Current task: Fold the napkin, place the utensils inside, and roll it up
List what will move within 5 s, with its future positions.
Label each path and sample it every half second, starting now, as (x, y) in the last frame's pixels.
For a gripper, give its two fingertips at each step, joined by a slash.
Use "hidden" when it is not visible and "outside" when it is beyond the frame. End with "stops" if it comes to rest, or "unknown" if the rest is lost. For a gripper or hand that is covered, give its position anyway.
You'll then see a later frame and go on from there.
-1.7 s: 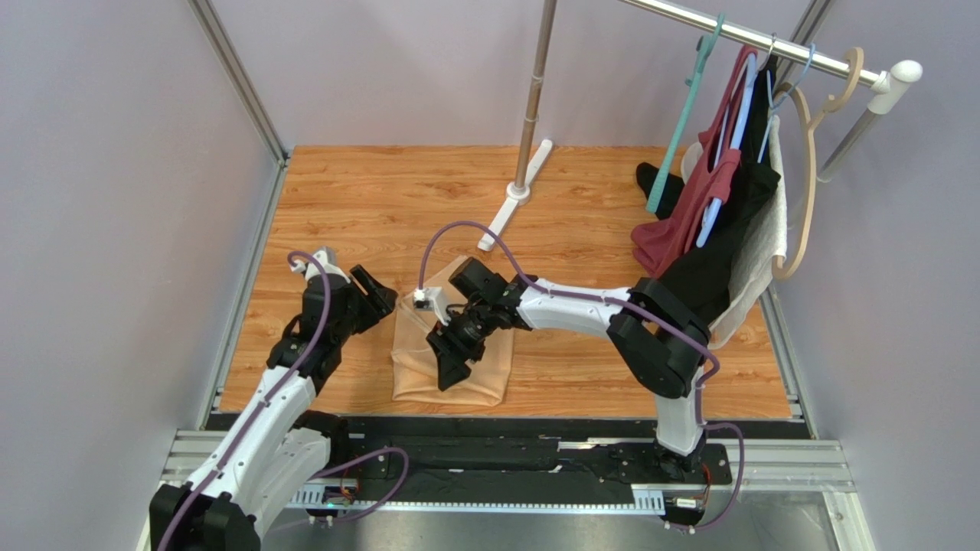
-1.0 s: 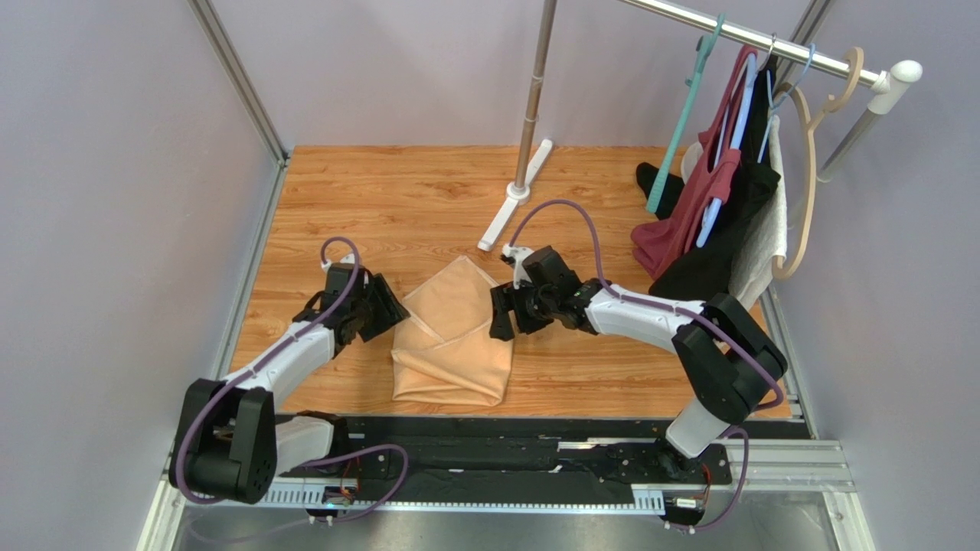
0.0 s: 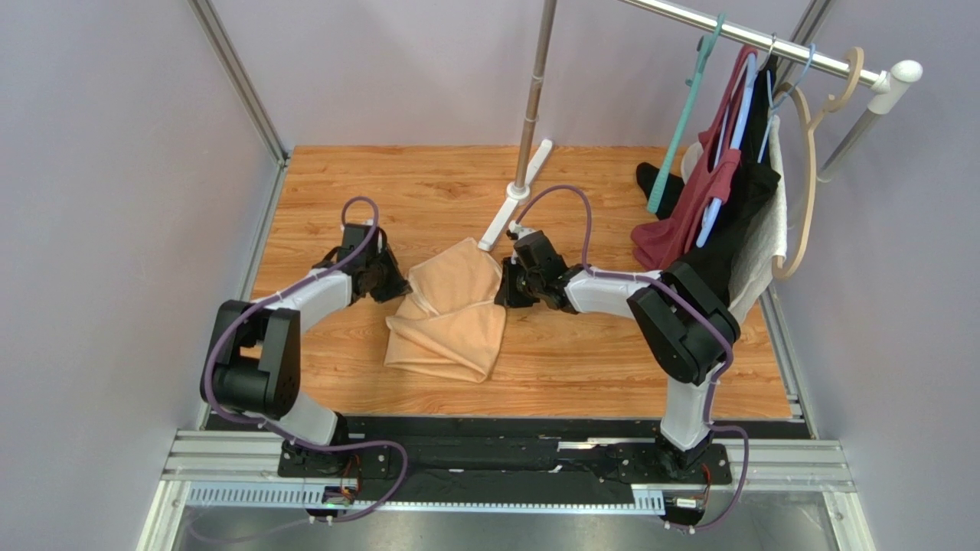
robot's left gripper: (410, 289)/(410, 289) (377, 270)/(406, 257) (366, 330)/(395, 310) (362, 330)/(389, 306) (364, 333)/(390, 309) (368, 338)/(392, 315) (369, 337)/(393, 315) (355, 335)/(381, 311) (368, 318)/(392, 304) (390, 317)/(406, 307) (396, 326)/(411, 317)
robot's right gripper: (497, 300)/(498, 300) (497, 271)/(537, 257) (436, 313)/(461, 292) (411, 363)/(430, 334) (413, 362)/(426, 339) (414, 373)/(425, 349) (422, 354)/(423, 351) (415, 361)/(415, 361) (434, 350)/(434, 350) stops

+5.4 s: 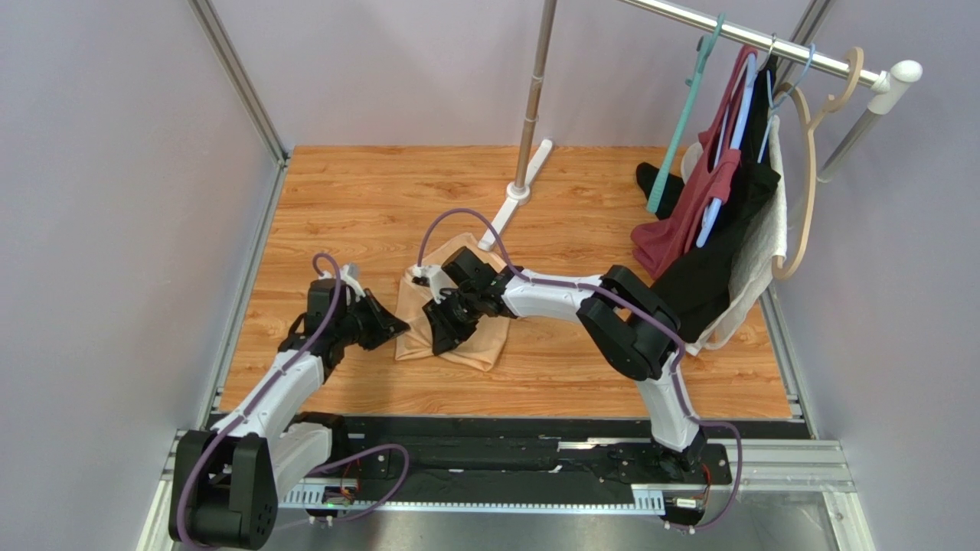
robot's left gripper: (407, 326)/(407, 326) (405, 336)/(405, 336) (401, 340)/(401, 340) (400, 342)/(400, 342) (399, 344)/(399, 344) (399, 345)/(399, 345) (393, 346)/(407, 337) (384, 336)/(404, 325) (396, 332)/(418, 326) (412, 319)/(436, 320) (427, 328)/(450, 332)
robot's right gripper: (435, 352)/(441, 346) (435, 351)/(448, 335) (431, 366)/(443, 341) (426, 368)/(435, 338) (431, 369)/(439, 340) (421, 360)/(426, 342) (423, 355)/(423, 355) (433, 350)/(433, 350) (437, 343)/(437, 343) (442, 341)/(442, 341) (448, 336)/(448, 336)

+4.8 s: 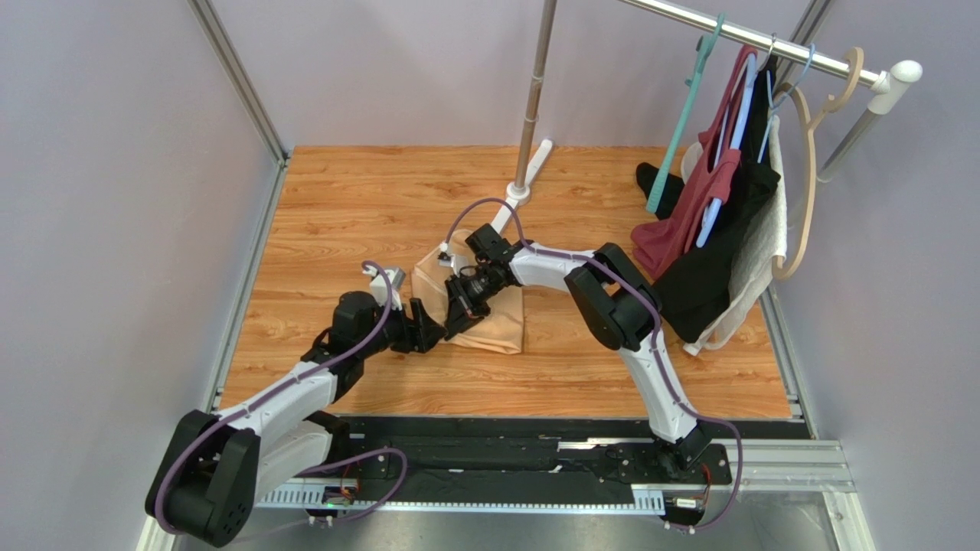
robot's right gripper: (447, 336)/(447, 336) (448, 335)/(448, 335) (450, 333)/(450, 333) (452, 331)/(452, 331) (453, 330)/(453, 330) (454, 328)/(462, 330) (491, 338)/(503, 329) (485, 348)/(498, 329) (487, 357)/(497, 336) (485, 340)/(493, 323) (474, 353)/(474, 353)

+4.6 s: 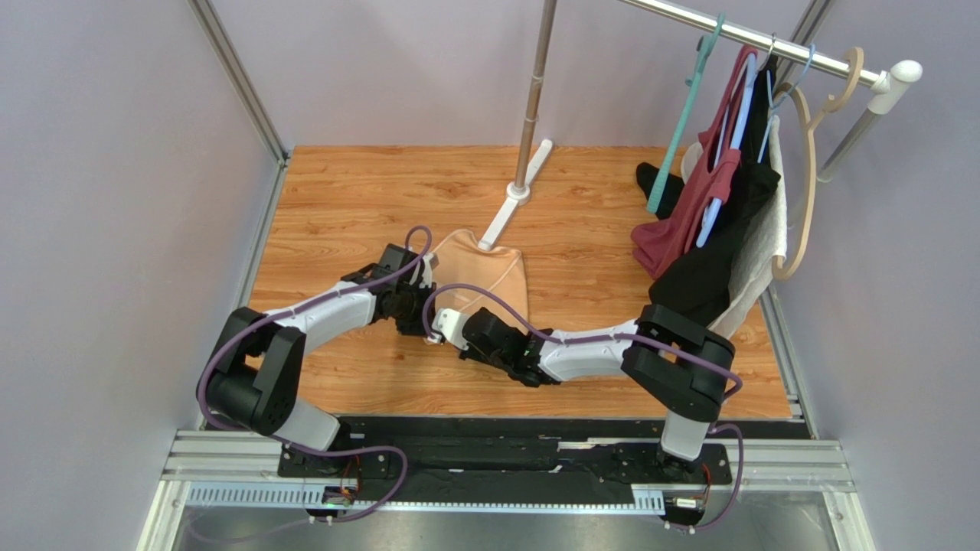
peach cloth napkin: (478, 294) (467, 308) (461, 315) (466, 309) stops
robot's left gripper: (440, 335)/(440, 335) (422, 315)/(434, 315) (401, 330)/(423, 328) (405, 330)/(429, 329) (413, 334)/(436, 333) (410, 334)/(434, 332) (433, 351)/(454, 347) (442, 358)/(463, 356) (436, 360)/(458, 359) (435, 340)/(458, 340) (430, 334)/(453, 333)
robot's right gripper: (481, 340)/(483, 337) (470, 362)/(470, 362) (465, 363)/(465, 363) (468, 353)/(468, 353) stops

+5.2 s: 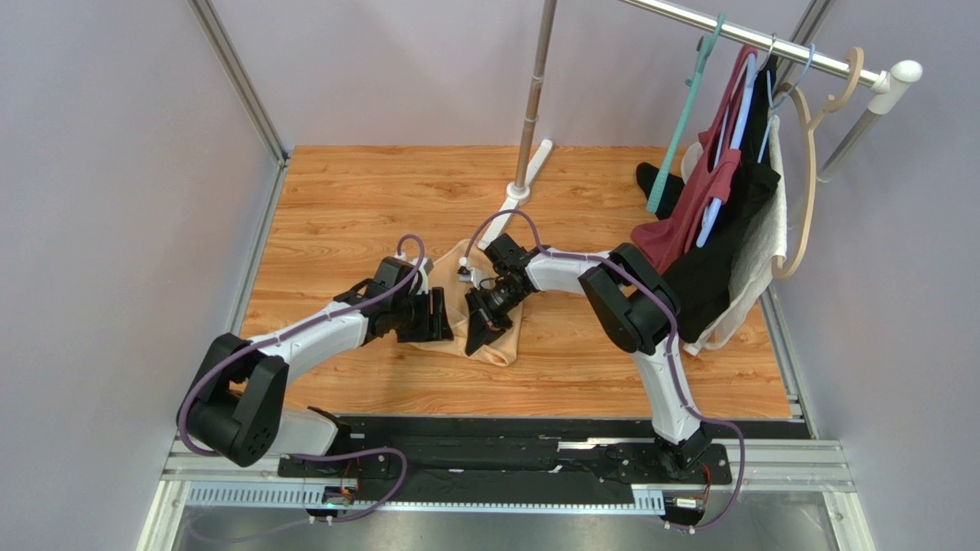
robot's right gripper: (469, 352)/(469, 352) (465, 342)/(475, 342) (470, 352)/(483, 341) (468, 392)/(481, 378) (483, 371)/(498, 358) (488, 363)/(503, 351) (461, 348)/(476, 327) (443, 355)/(458, 322) (444, 353)/(455, 319) (438, 345)/(448, 312) (437, 348)/(445, 320)

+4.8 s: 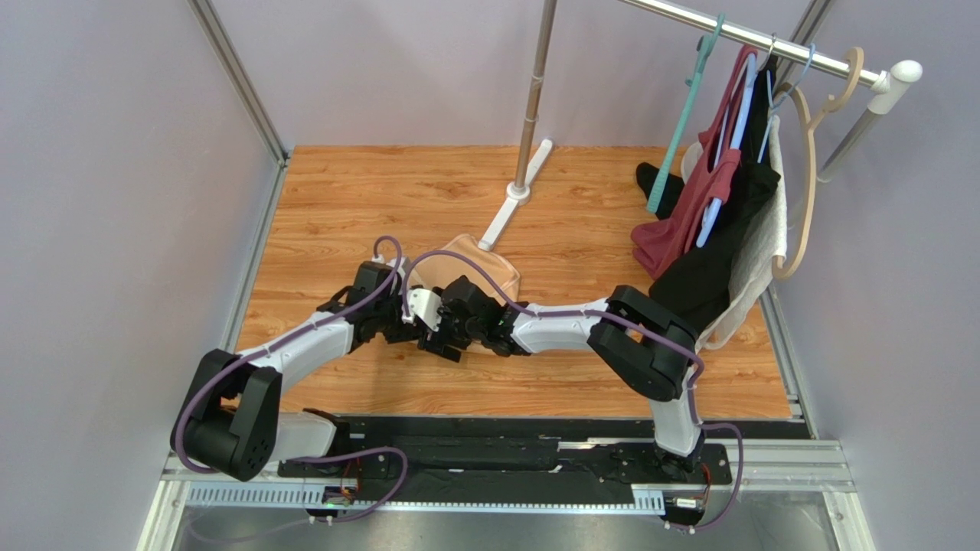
peach cloth napkin: (464, 300) (465, 301) (465, 302) (464, 301) (464, 304) (464, 308) (464, 310) (466, 312) (470, 314) stops
robot's left gripper: (421, 335)/(439, 332) (416, 333)/(435, 330) (396, 324)/(420, 319) (390, 336)/(415, 330) (397, 334)/(417, 323) (405, 323)/(422, 312) (399, 328)/(416, 317) (407, 320)/(416, 315) (396, 313)/(414, 306) (410, 310)/(426, 305) (431, 307)/(444, 300)
robot's right gripper: (437, 346)/(445, 315) (441, 344)/(446, 329) (445, 339)/(450, 329) (445, 336)/(449, 329) (445, 342)/(449, 336) (446, 345)/(449, 340) (447, 348)/(450, 343) (447, 349)/(451, 345) (451, 350)/(454, 347) stops

